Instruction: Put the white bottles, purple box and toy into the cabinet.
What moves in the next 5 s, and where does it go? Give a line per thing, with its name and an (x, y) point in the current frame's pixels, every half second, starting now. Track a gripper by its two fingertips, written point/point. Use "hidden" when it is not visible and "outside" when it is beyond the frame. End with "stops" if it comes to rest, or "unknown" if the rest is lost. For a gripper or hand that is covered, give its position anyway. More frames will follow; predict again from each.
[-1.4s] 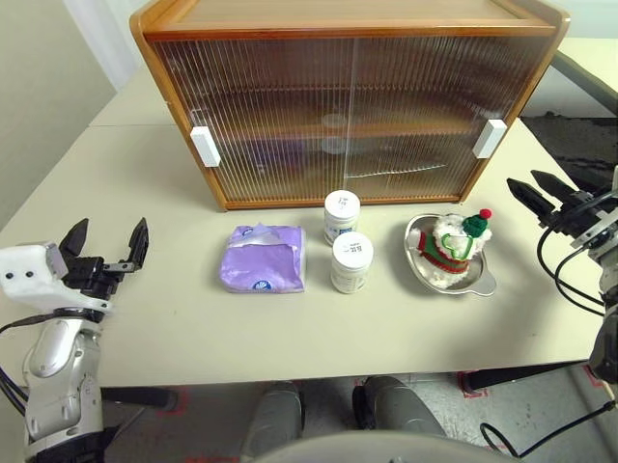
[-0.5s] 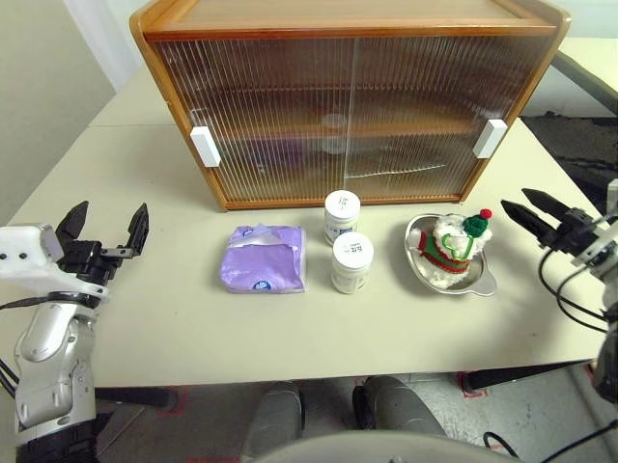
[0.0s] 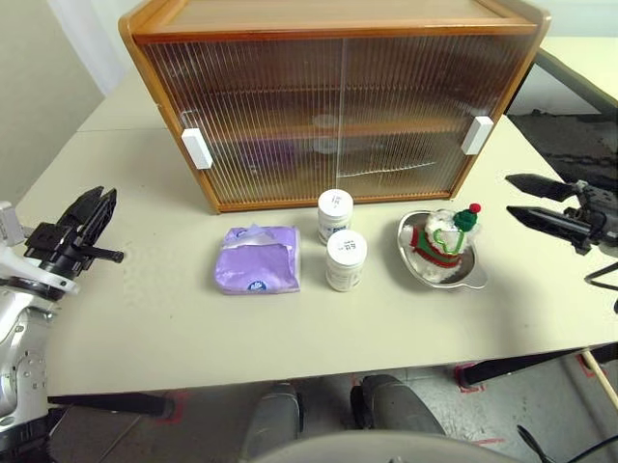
ribbed glass sliding door: (261, 118) (264, 118) (266, 119) (267, 121) (266, 122) (265, 123) (293, 121) (329, 121) (354, 119) (380, 117) (378, 116)
left gripper: (102, 186)/(116, 188) (121, 172)/(131, 174) (140, 157)/(146, 159) (156, 149)/(160, 151) (171, 145)/(175, 147) (186, 141)/(190, 144) (219, 143)/(223, 146) (255, 141)/(259, 145) (278, 139)/(282, 143) (301, 137)/(305, 141) (271, 146)/(299, 165)
right gripper: (506, 207)/(505, 177) (473, 203)/(471, 169) (439, 199)/(437, 160) (420, 192)/(424, 153) (416, 195)/(423, 156) (412, 199)/(421, 159) (411, 199)/(420, 159) (410, 202)/(418, 161) (408, 206)/(417, 165) (407, 211)/(416, 169) (394, 213)/(402, 170)

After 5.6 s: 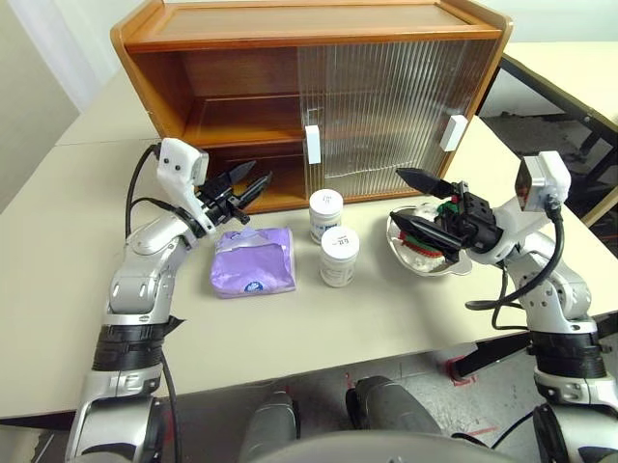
ribbed glass sliding door: (378, 117) (380, 118) (389, 118) (385, 117) (376, 119) (376, 121) (379, 123) (387, 124) (392, 125) (389, 125) (382, 124)
purple tissue pack: (253, 262) (255, 261) (259, 259) (254, 264) (252, 265) (253, 255) (257, 237) (270, 169) (248, 105) (262, 99) (267, 105)
left gripper: (257, 161)/(272, 173) (291, 148)/(294, 151) (312, 142)/(314, 146) (294, 152)/(302, 156) (206, 205)/(238, 212) (206, 228)/(231, 234) (228, 225)/(232, 228) (236, 158)/(239, 162) (215, 94)/(221, 96) (228, 84)/(234, 88) (229, 93)/(249, 93)
right gripper: (390, 213)/(396, 170) (388, 211)/(394, 168) (392, 217)/(400, 172) (390, 222)/(398, 177) (380, 240)/(382, 188) (376, 243)/(378, 191) (375, 244)/(377, 193) (377, 243)/(376, 192) (373, 241)/(374, 191) stops

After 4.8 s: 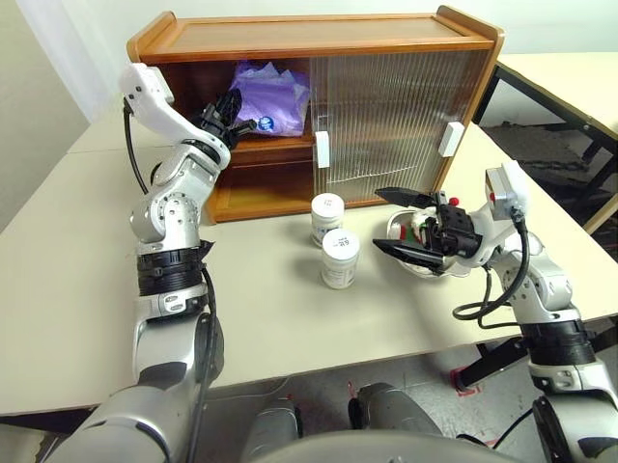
ribbed glass sliding door: (384, 124) (378, 124) (377, 124) (376, 124) (375, 123) (372, 123) (371, 123) (371, 123) (372, 121) (377, 121) (378, 121)
purple tissue pack: (269, 100) (264, 112) (263, 111) (262, 110) (259, 105) (255, 102) (255, 102) (253, 101) (255, 99) (262, 99) (263, 99)
left gripper: (236, 89)/(241, 93) (220, 100)/(262, 93) (237, 111)/(264, 108) (255, 122)/(267, 123) (254, 117)/(259, 121) (248, 113)/(262, 117) (258, 155)/(282, 168) (266, 203)/(293, 224) (273, 224)/(300, 248) (289, 223)/(315, 246) (300, 223)/(325, 247)

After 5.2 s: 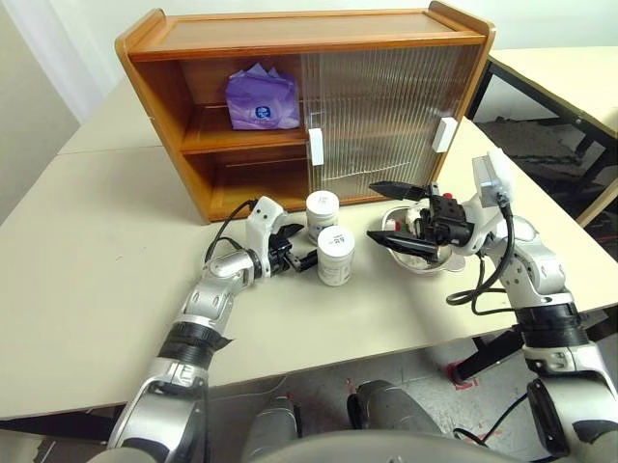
purple tissue pack: (264, 99) (264, 99) (258, 101) (259, 101) (260, 100) (257, 99) (255, 100) (252, 101) (250, 101) (255, 101) (260, 100)
white bottle with blue label: (323, 218) (323, 218) (316, 218) (272, 196) (258, 183) (256, 177) (255, 175) (254, 175) (253, 176) (256, 176) (260, 173)
left gripper: (304, 226)/(328, 249) (313, 215)/(336, 237) (309, 220)/(330, 236) (267, 202)/(292, 213) (249, 191)/(277, 198) (244, 186)/(273, 191) (241, 184)/(272, 190) (236, 185)/(273, 191) (227, 194)/(267, 201) (237, 194)/(242, 196) (235, 186)/(240, 188)

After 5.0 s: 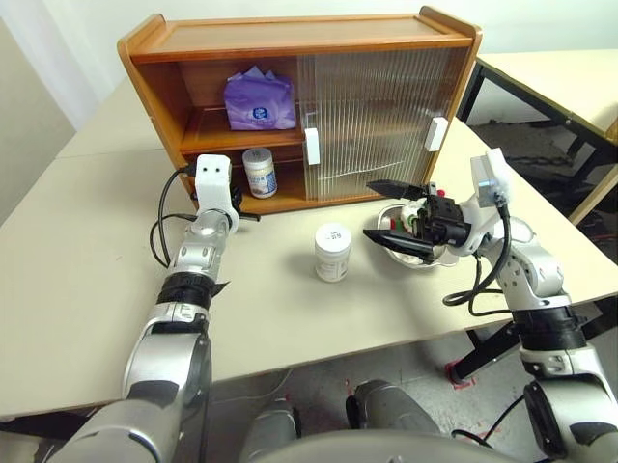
white bottle with blue label: (260, 173) (272, 171) (282, 170) (290, 170) (296, 170) (298, 170) (295, 169) stops
white bottle: (332, 253) (335, 258) (336, 258) (337, 258) (336, 258) (336, 259) (334, 260) (332, 258) (332, 258) (314, 243) (263, 205)
left gripper: (235, 186)/(240, 188) (253, 169)/(259, 172) (263, 168)/(268, 171) (273, 168)/(277, 172) (281, 174)/(286, 176) (258, 209)/(288, 225) (293, 250)/(309, 285) (323, 259)/(337, 293) (329, 254)/(349, 282) (308, 242)/(329, 263) (253, 208)/(282, 219)
right gripper: (362, 231)/(366, 184) (362, 229)/(366, 183) (362, 229)/(367, 183) (364, 230)/(368, 183) (367, 230)/(371, 183) (376, 222)/(380, 178) (378, 217)/(383, 175) (380, 217)/(386, 175) (382, 217)/(387, 174) (383, 214)/(389, 171) (378, 216)/(383, 172)

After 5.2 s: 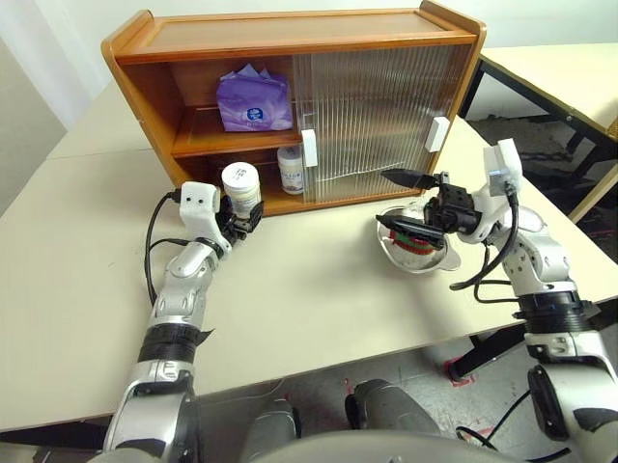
white bottle: (243, 190) (249, 180) stops
left gripper: (231, 194)/(263, 202) (237, 185)/(267, 191) (238, 181)/(267, 187) (237, 181)/(267, 187) (235, 180)/(269, 186) (228, 180)/(269, 185) (239, 198)/(272, 204) (309, 181)/(314, 185) (340, 159)/(344, 163) (317, 151)/(321, 155) (305, 150)/(309, 153)
right gripper: (376, 216)/(380, 173) (368, 213)/(374, 172) (367, 214)/(374, 173) (367, 214)/(375, 173) (367, 214)/(375, 173) (367, 216)/(374, 174) (364, 218)/(370, 176) (362, 219)/(370, 177) (364, 219)/(371, 176) (365, 221)/(371, 178) (366, 224)/(371, 181)

